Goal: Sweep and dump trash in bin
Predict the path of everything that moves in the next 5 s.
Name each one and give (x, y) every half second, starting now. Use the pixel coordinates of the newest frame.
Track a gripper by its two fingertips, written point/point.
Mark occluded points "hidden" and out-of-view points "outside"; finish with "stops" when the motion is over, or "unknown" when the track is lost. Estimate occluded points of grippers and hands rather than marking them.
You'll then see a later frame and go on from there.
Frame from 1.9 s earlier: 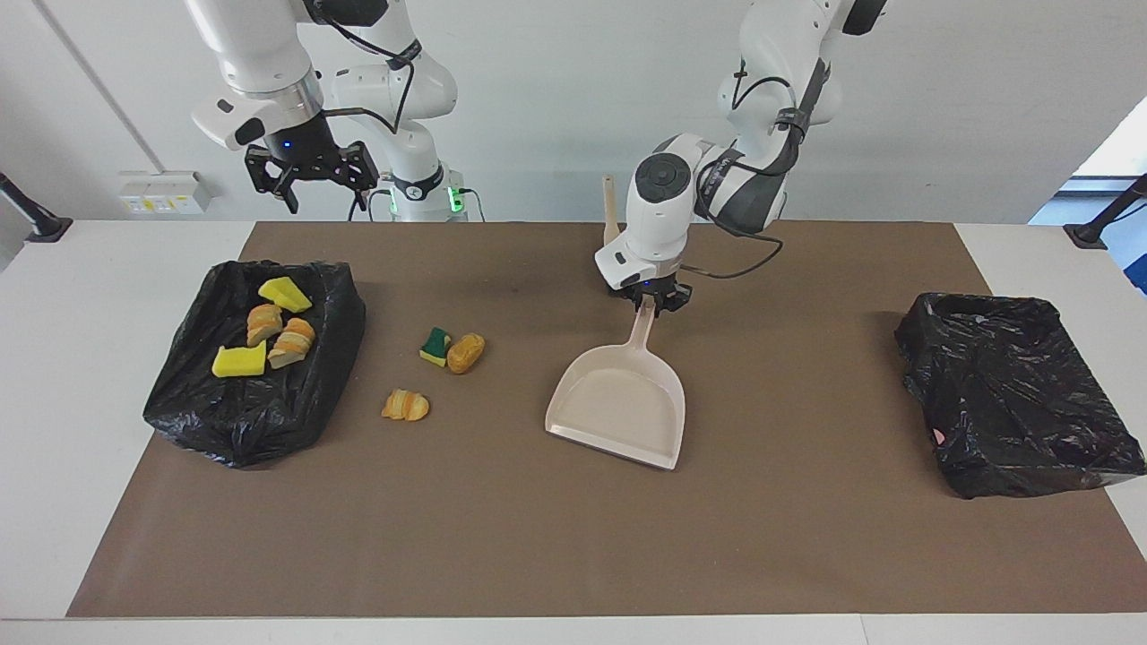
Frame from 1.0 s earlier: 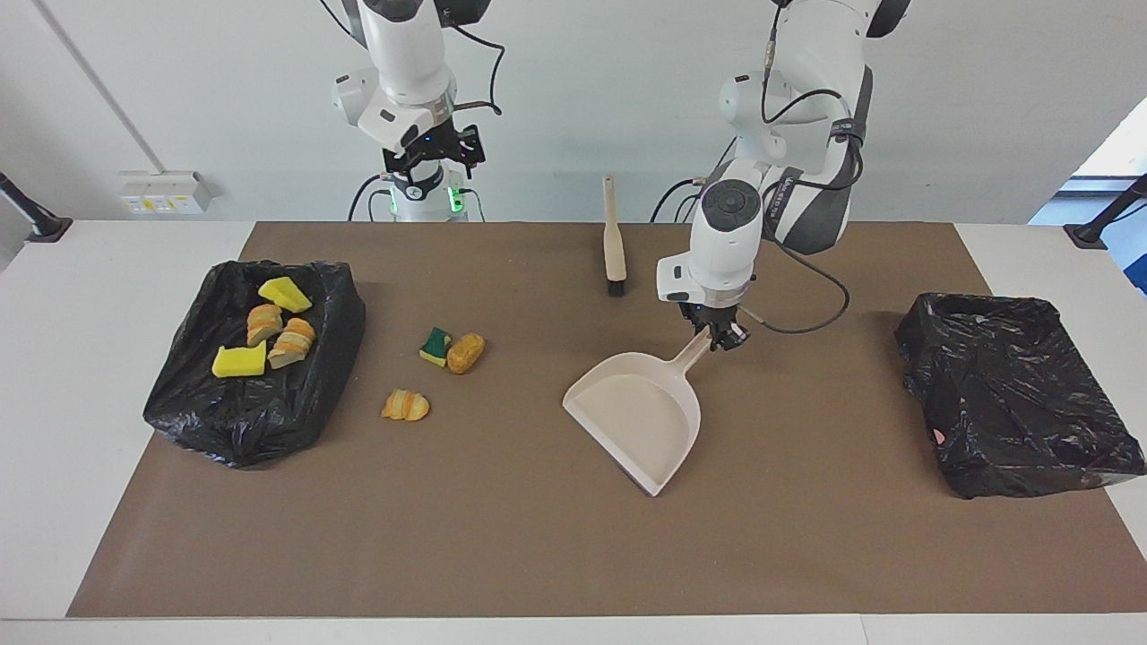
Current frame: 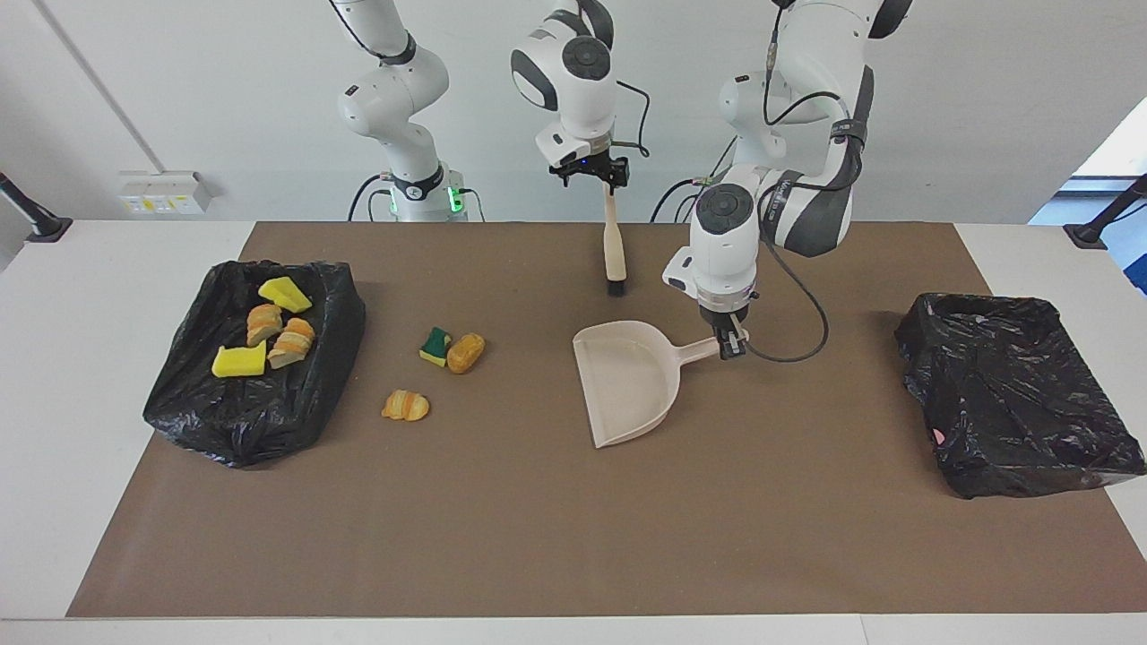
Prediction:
beige dustpan: (629, 378) (629, 366) (629, 366) (629, 366) (630, 366) (626, 358) (611, 348) (605, 344) (603, 339) (602, 337) (608, 330)
beige hand brush: (613, 238) (613, 238) (613, 238) (600, 235) (568, 227) (488, 242) (413, 297) (401, 332) (436, 345) (459, 348) (441, 312)
green and yellow sponge: (436, 346) (436, 346) (436, 346) (436, 346) (436, 346) (436, 346) (436, 346) (439, 344) (446, 339) (454, 334) (471, 324)
golden brown bread roll: (466, 353) (466, 353) (466, 353) (466, 353) (466, 353) (466, 353) (466, 353) (470, 351) (478, 348) (488, 343) (515, 329)
robot's left gripper: (721, 342)/(726, 356) (721, 335)/(725, 350) (719, 324)/(727, 349) (718, 325)/(728, 347) (720, 331)/(726, 344) (721, 320)/(727, 334) (701, 307)/(706, 320) (688, 302)/(694, 314) (685, 299)/(691, 311) (690, 287)/(696, 299) (693, 283)/(699, 295)
robot's right gripper: (584, 195)/(624, 204) (590, 195)/(629, 205) (591, 200)/(626, 209) (601, 205)/(614, 208) (581, 181)/(593, 184) (503, 182)/(515, 186) (400, 238)/(413, 240) (355, 306)/(370, 306) (397, 322)/(410, 321) (479, 286)/(491, 285) (452, 261)/(466, 260)

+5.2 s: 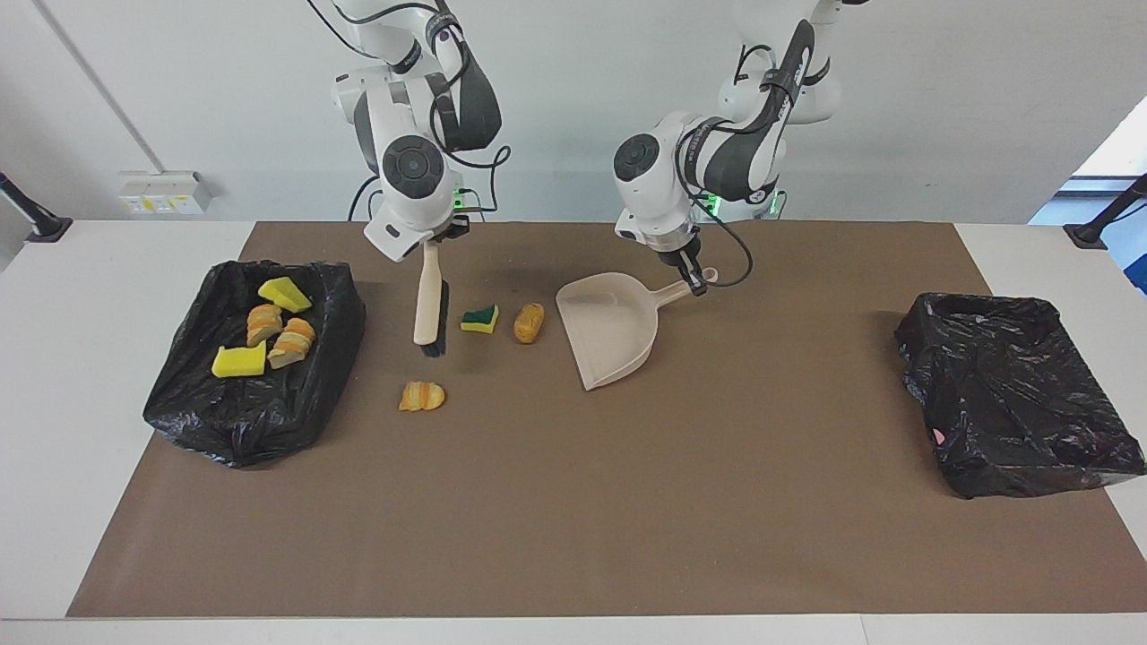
beige hand brush: (430, 294) (441, 272) (468, 285) (506, 284) (523, 282) (477, 294) (431, 306) (377, 374) (404, 368) (481, 330) (562, 282)
green and yellow sponge: (479, 319) (479, 319) (489, 319) (522, 320) (556, 317) (559, 314) (563, 312) (563, 312) (566, 313) (580, 307) (609, 294)
golden brown bread roll: (529, 322) (529, 322) (529, 322) (541, 325) (567, 332) (568, 333) (570, 335) (570, 335) (573, 337) (590, 336) (624, 333)
striped croissant piece: (421, 396) (421, 396) (421, 396) (421, 396) (421, 396) (421, 396) (421, 396) (421, 396) (428, 394) (510, 359) (596, 320)
robot's right gripper: (424, 237)/(438, 237) (433, 225)/(446, 226) (464, 242)/(476, 241) (511, 236)/(523, 235) (540, 224)/(551, 222) (455, 233)/(469, 230) (376, 288)/(390, 285) (349, 327)/(363, 324) (413, 313)/(427, 310) (497, 276)/(508, 271) (543, 236)/(554, 231)

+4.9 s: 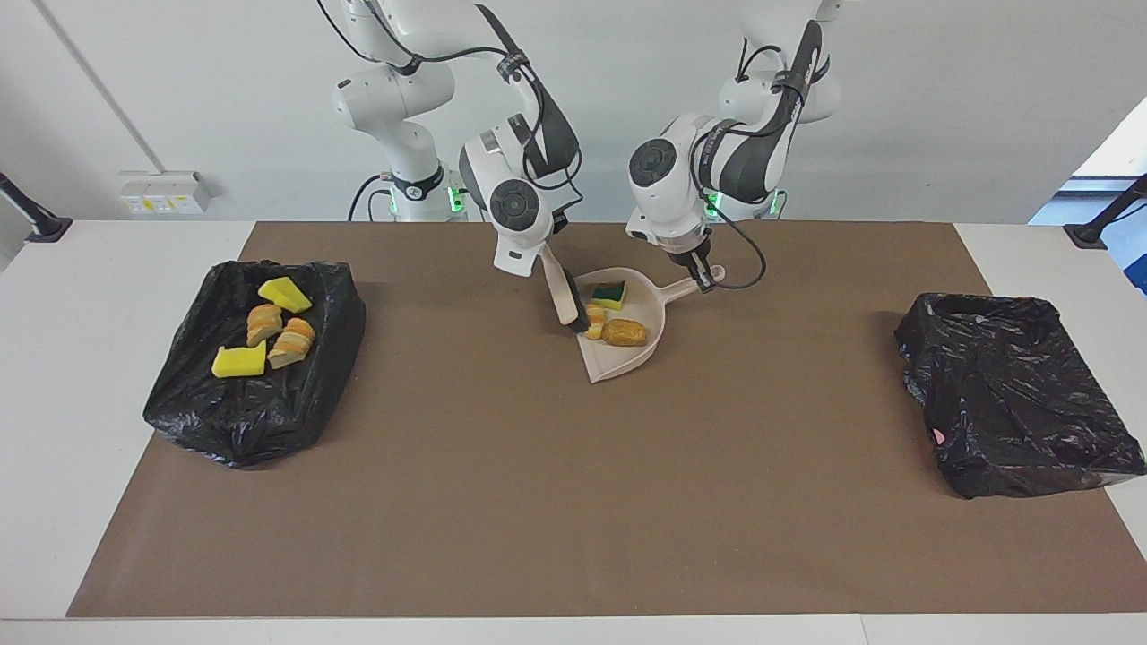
beige dustpan: (622, 321) (624, 321) (627, 319) (674, 322) (729, 320) (848, 315) (964, 309) (1020, 321) (1053, 335) (1070, 335) (1089, 333)
beige hand brush: (561, 283) (566, 278) (535, 252) (560, 240) (565, 249) (568, 251) (565, 249) stops
green and yellow sponge: (608, 294) (611, 294) (620, 294) (667, 297) (719, 294) (831, 288) (941, 283) (1000, 294) (1032, 309) (1050, 307) (1064, 308)
golden brown bread roll: (624, 333) (625, 333) (627, 335) (676, 339) (733, 336) (862, 329) (984, 321) (1040, 333) (1066, 350) stops
striped croissant piece: (595, 321) (598, 317) (602, 315) (649, 317) (703, 315) (821, 308) (934, 301) (990, 314) (1015, 330) (1029, 330) (1027, 337)
robot's left gripper: (701, 279)/(707, 290) (705, 283)/(711, 295) (714, 296)/(717, 309) (769, 298)/(774, 312) (856, 289)/(863, 302) (951, 280)/(962, 293) (1074, 270)/(1089, 282) outside outside outside outside
robot's right gripper: (533, 243)/(544, 237) (550, 232)/(561, 228) (529, 205)/(542, 204) (554, 198)/(567, 198) (561, 213)/(573, 213) (562, 213)/(573, 213) (557, 211)/(568, 212) (553, 211)/(564, 212) (548, 212)/(567, 214) (546, 212)/(586, 214) (539, 244)/(584, 248)

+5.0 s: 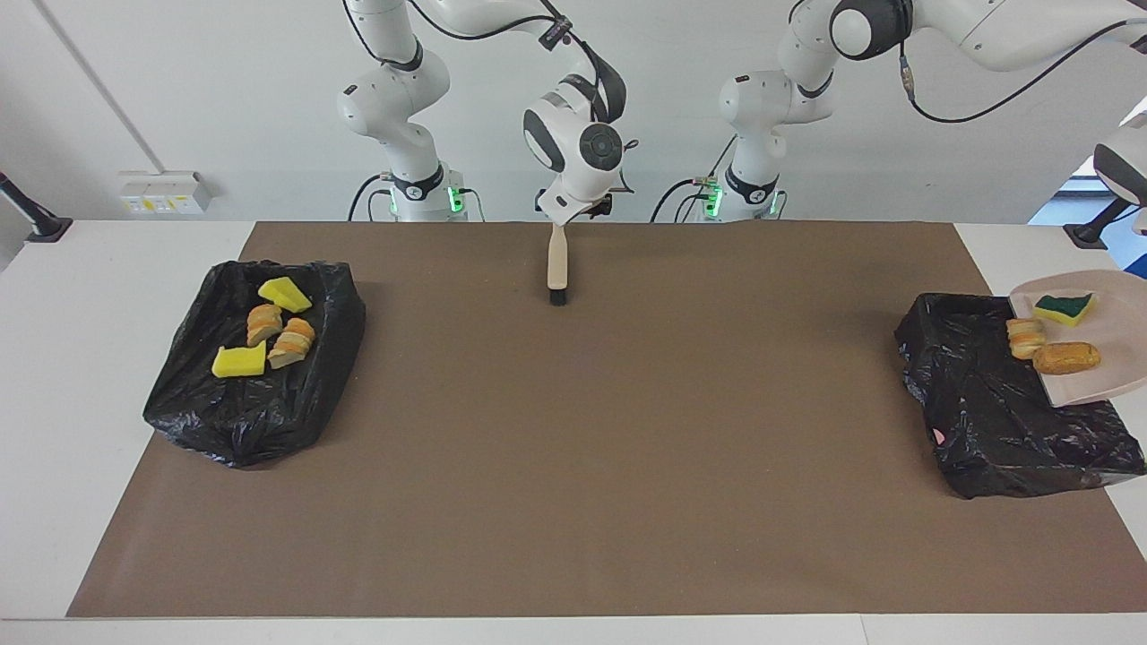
beige dustpan: (1090, 333) (1120, 311) (1122, 306) (1105, 316) (1099, 316) (1042, 321) (948, 355) (856, 397) (797, 422) (727, 449) (667, 466)
green and yellow sponge: (1065, 308) (1088, 298) (1088, 295) (1048, 324) (1035, 349) hidden (1023, 358) stops
golden brown bread roll: (1066, 358) (975, 360) (970, 360) (970, 360) (970, 360) (970, 360) hidden (970, 360) stops
striped croissant piece: (1027, 337) (988, 335) (986, 335) (986, 335) (986, 335) hidden hidden (986, 335) stops
robot's left gripper: outside outside outside outside outside outside (1058, 265)/(1077, 278) (912, 308)/(930, 318) (773, 342)/(791, 347) (695, 359)/(713, 361) (641, 367)/(658, 367)
robot's right gripper: (539, 244)/(583, 248) (470, 270)/(520, 273) (370, 259)/(428, 261) (270, 209)/(333, 218) (237, 170)/(303, 176) (246, 174)/(311, 179) stops

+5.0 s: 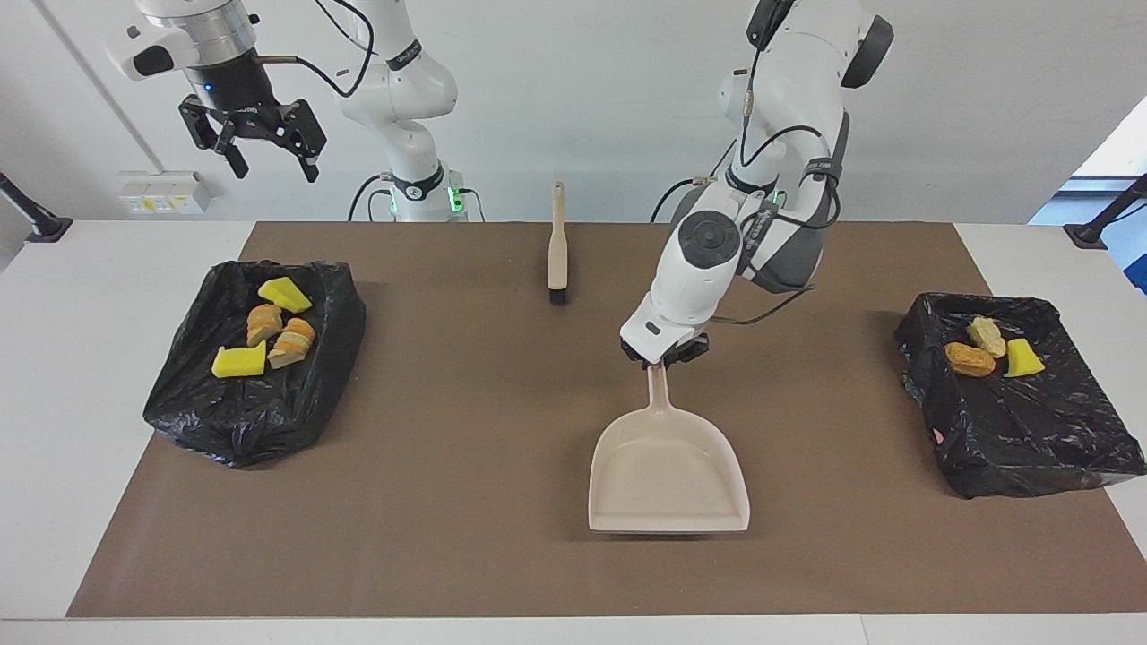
beige dustpan: (667, 466) (618, 462) (600, 455) stops
robot's left gripper: (640, 367)/(657, 367) (605, 366)/(621, 366) (593, 360)/(612, 361) (585, 354)/(630, 356) (636, 334)/(690, 333) (757, 283)/(817, 282) (849, 240)/(913, 242) (881, 209)/(947, 210) stops

